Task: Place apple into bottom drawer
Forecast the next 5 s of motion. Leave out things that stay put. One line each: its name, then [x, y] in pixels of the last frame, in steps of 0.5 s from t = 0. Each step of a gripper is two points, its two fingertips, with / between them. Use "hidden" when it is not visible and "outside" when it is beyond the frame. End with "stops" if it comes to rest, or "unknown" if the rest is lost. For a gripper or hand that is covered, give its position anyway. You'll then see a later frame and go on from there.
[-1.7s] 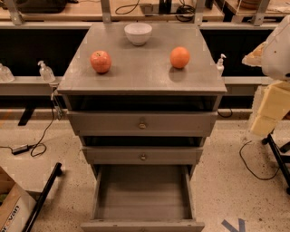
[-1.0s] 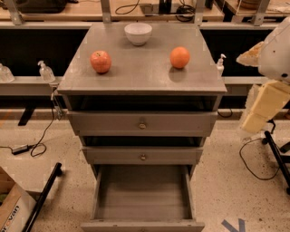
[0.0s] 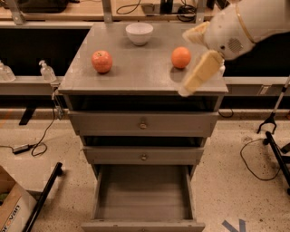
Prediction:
red apple: [101, 62] [101, 62] [101, 62] [101, 62] [101, 62] [101, 62] [101, 62] [100, 62] [100, 62] [102, 62] [107, 63]
robot gripper with yellow fingers: [182, 92]/[184, 35] [173, 94]/[180, 39] [155, 89]/[170, 41] [133, 81]/[158, 41] [118, 77]/[147, 42] [107, 75]/[138, 42] [95, 73]/[129, 43] [88, 71]/[119, 45] [84, 68]/[111, 48] [84, 66]/[106, 50] [92, 66]/[110, 51]

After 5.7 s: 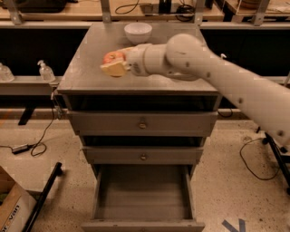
red apple: [115, 64] [127, 79] [136, 104] [139, 129] [135, 131] [133, 132] [137, 146] [146, 155] [147, 160] [146, 164] [144, 167]
robot gripper with yellow fingers: [102, 67]/[116, 52] [113, 86]/[126, 65] [122, 113]/[135, 89] [126, 138]/[138, 114] [122, 140]/[133, 117] [121, 142]/[131, 118] [126, 157]/[134, 133] [136, 165]/[143, 143] [138, 169]/[145, 148] [137, 173]/[143, 152] [135, 176]/[141, 156]

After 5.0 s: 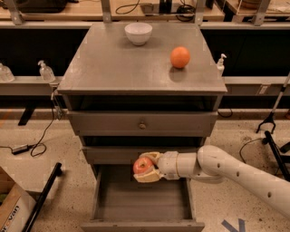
red apple: [144, 167] [143, 170] [143, 173] [141, 175] [139, 177] [140, 181] [141, 186] [143, 188] [143, 190] [143, 192] [144, 195]
robot gripper with yellow fingers: [135, 176]/[141, 156] [135, 178]/[140, 159] [135, 181]/[140, 162] [134, 183]/[139, 164] [132, 185]/[135, 166] [133, 189]/[137, 170] [135, 194]/[138, 177] [137, 195]/[141, 178] [137, 197]/[141, 180] [136, 199]/[141, 183] [137, 201]/[142, 186]

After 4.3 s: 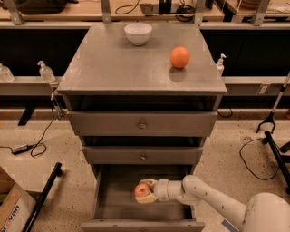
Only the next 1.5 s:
red apple: [143, 191] [144, 194] [145, 196] [145, 198]
robot gripper with yellow fingers: [136, 198]/[140, 182] [137, 200]/[142, 185] [138, 202]/[143, 188] [139, 204]/[144, 190]

